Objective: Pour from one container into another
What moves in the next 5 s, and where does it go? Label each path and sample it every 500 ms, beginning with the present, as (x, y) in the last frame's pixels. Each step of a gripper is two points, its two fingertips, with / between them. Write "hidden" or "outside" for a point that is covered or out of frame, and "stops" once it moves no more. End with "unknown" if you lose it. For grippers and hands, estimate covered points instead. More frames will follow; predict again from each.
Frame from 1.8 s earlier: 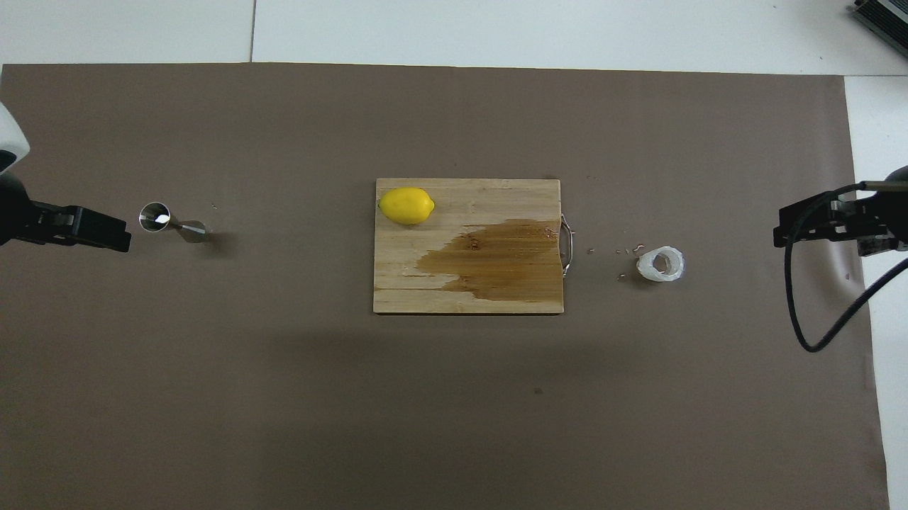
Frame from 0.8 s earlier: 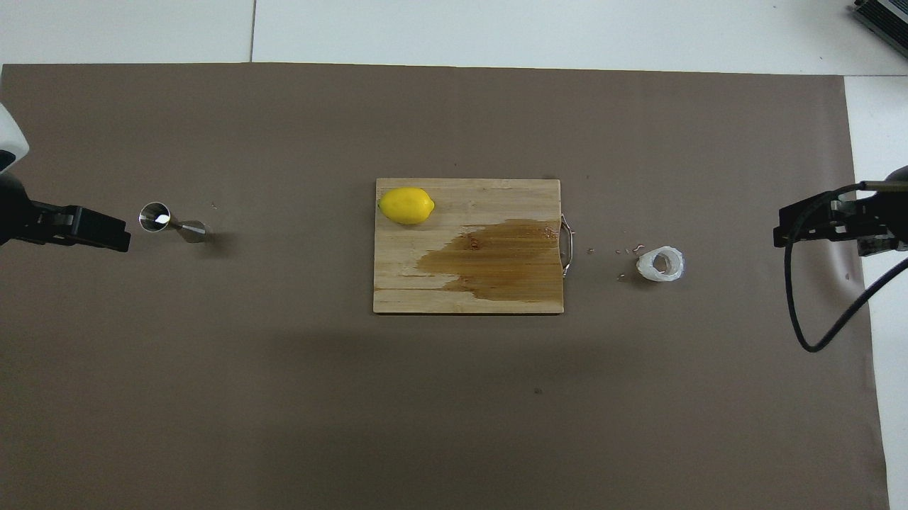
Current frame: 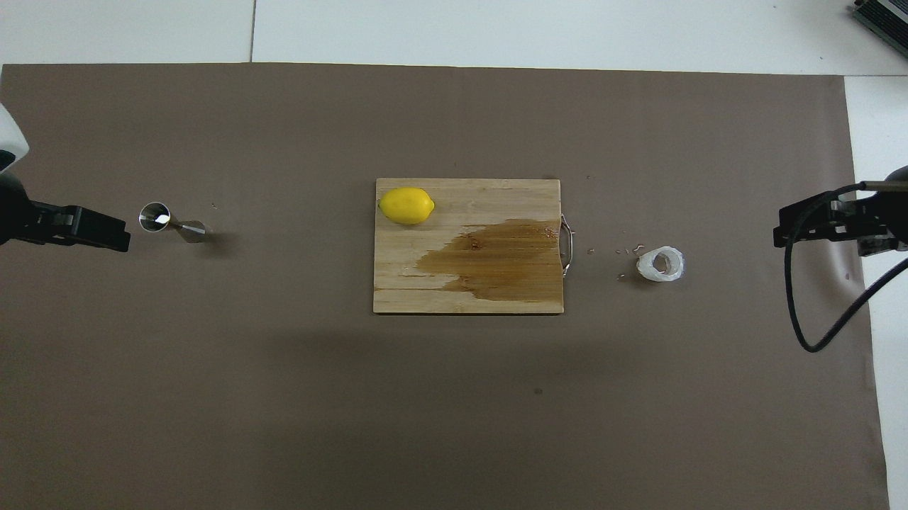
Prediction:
robot's left gripper: (119, 240)/(41, 234) (119, 241)/(41, 235) (106, 236)/(27, 233) (91, 194)/(21, 210) (87, 169)/(34, 209) (99, 167)/(63, 216) (107, 167)/(90, 220) (128, 190)/(123, 240) (144, 203)/(148, 251) (158, 201)/(169, 247) (166, 199)/(180, 244)

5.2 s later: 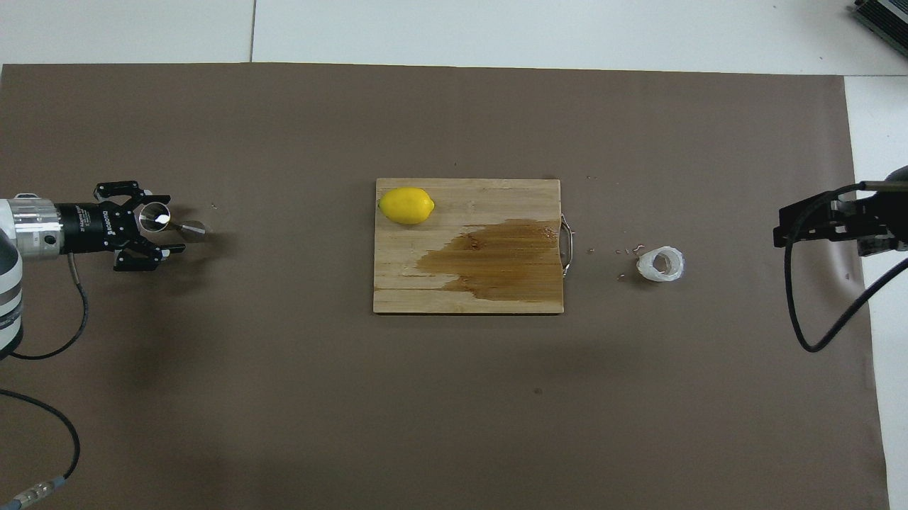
metal jigger: (170, 222) (170, 222) (170, 222) (170, 222) (173, 215) (178, 201) (256, 174) (312, 166) (390, 185) (463, 214) (493, 230)
robot's left gripper: (165, 199)/(180, 244) (165, 199)/(180, 244) (168, 201)/(185, 244) (169, 203)/(186, 242) (167, 206)/(172, 215) (188, 193)/(190, 198) (271, 164)/(274, 169) (359, 154)/(363, 159) (428, 176)/(432, 181) (479, 200)/(483, 205) (503, 218)/(507, 222)
robot's right gripper: (861, 246)/(780, 238) (861, 247)/(780, 238) (854, 247)/(777, 251) (850, 204)/(796, 249) (817, 197)/(798, 256) (772, 203)/(765, 258) (753, 207)/(751, 261) (731, 221)/(732, 272) (687, 238)/(691, 285) (667, 241)/(672, 288) (652, 247)/(658, 294)

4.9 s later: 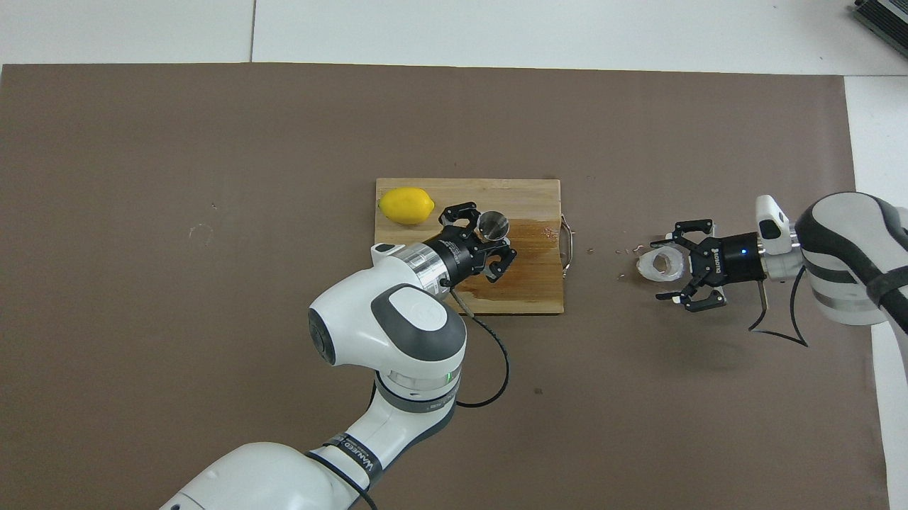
metal jigger: (492, 229) (498, 231) (501, 231) (491, 217) (470, 200) (491, 221) (497, 244) (492, 245) (490, 247) stops
small clear glass: (661, 264) (661, 264) (661, 264) (661, 265) (658, 264) (658, 264) (658, 264) (656, 263) (660, 258) (667, 253) (675, 249)
robot's left gripper: (502, 216)/(506, 220) (506, 215)/(510, 220) (517, 220)/(520, 225) (506, 205)/(509, 210) (486, 187)/(489, 191) (514, 222)/(517, 227) (511, 229)/(514, 234) (507, 230)/(510, 235) (501, 230)/(507, 237) (484, 211)/(512, 254) (475, 214)/(505, 258)
robot's right gripper: (652, 246)/(657, 293) (646, 250)/(651, 290) (646, 251)/(650, 285) (645, 255)/(648, 280) (643, 253)/(645, 278) (643, 253)/(645, 278) (643, 253)/(645, 278) (639, 254)/(641, 279) (642, 251)/(644, 276) (647, 244)/(649, 269) (656, 242)/(658, 269)

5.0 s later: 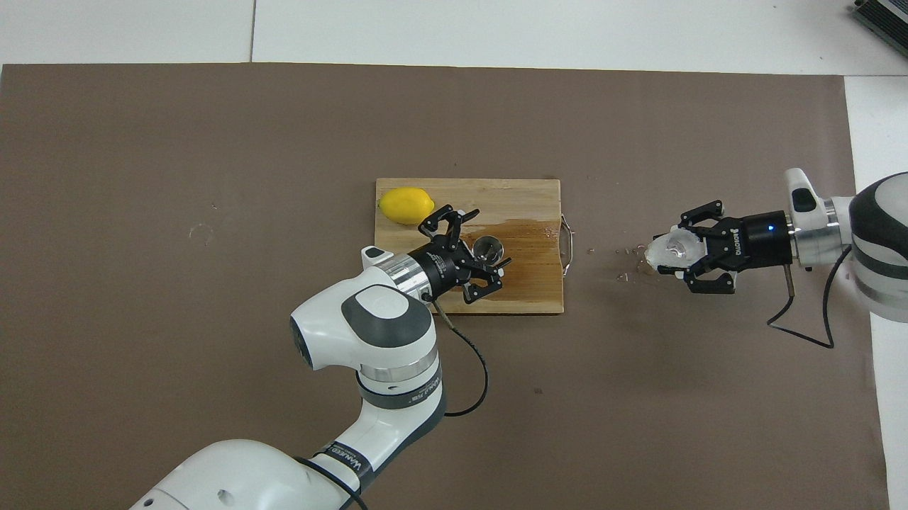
small clear glass: (675, 249) (692, 256) (695, 258) (654, 250) (611, 243) (587, 239) (527, 234) (515, 237) (506, 245) (502, 246) hidden
robot's left gripper: (475, 214)/(505, 258) (470, 246)/(500, 293) (464, 244)/(488, 294) (451, 236)/(460, 288) (423, 228)/(413, 279) (355, 215)/(319, 255) (276, 205)/(221, 229) (199, 204)/(132, 217) (149, 212)/(70, 215) (151, 219)/(72, 219) (158, 229)/(80, 227)
robot's right gripper: (656, 242)/(658, 269) (666, 248)/(669, 278) (673, 252)/(677, 283) (631, 245)/(634, 276) (590, 232)/(590, 264) (558, 225)/(557, 257) (529, 218)/(528, 250) (522, 218)/(523, 249) (512, 223)/(516, 253) stops

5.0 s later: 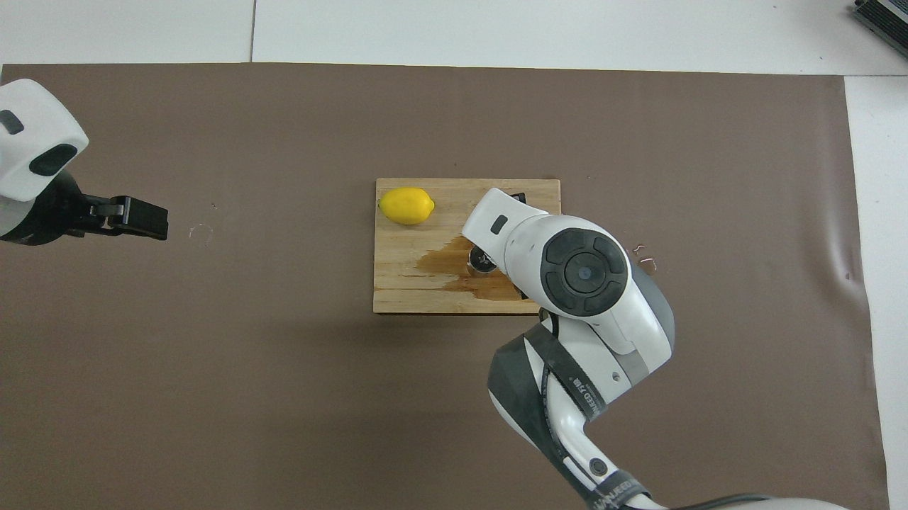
small clear glass: hidden hidden hidden hidden hidden hidden (511, 245) (529, 232) (538, 226) (611, 238) (654, 257)
robot's right gripper: (509, 224)/(514, 254) (507, 228)/(512, 257) (511, 227)/(517, 255) (513, 226)/(519, 255) (516, 225)/(520, 254) (512, 229)/(514, 258) (519, 226)/(518, 256) (529, 218)/(526, 248) (551, 209)/(546, 238) (627, 231)/(625, 259) (648, 246)/(646, 272)

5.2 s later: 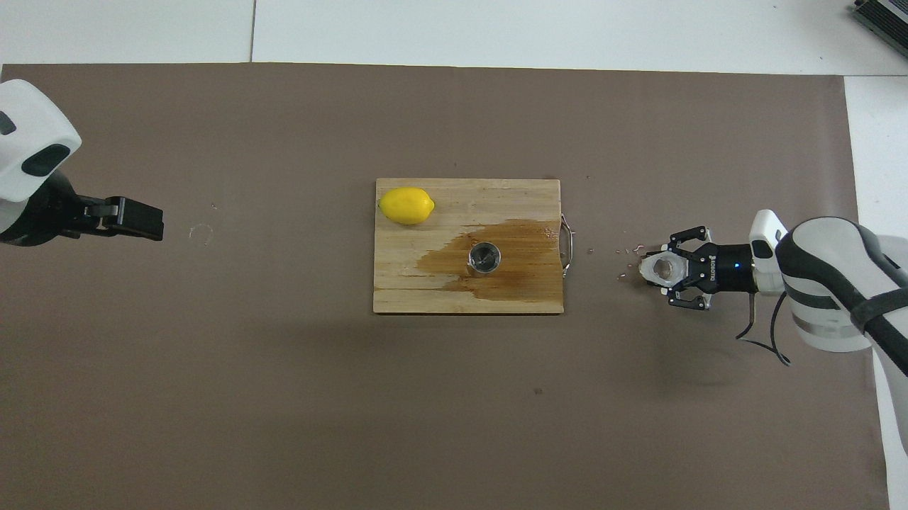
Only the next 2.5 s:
robot's right gripper: (648, 255)/(648, 280) (665, 229)/(664, 279) (716, 247)/(709, 299) (732, 262)/(708, 306) (714, 281)/(661, 305) (771, 264)/(698, 255)

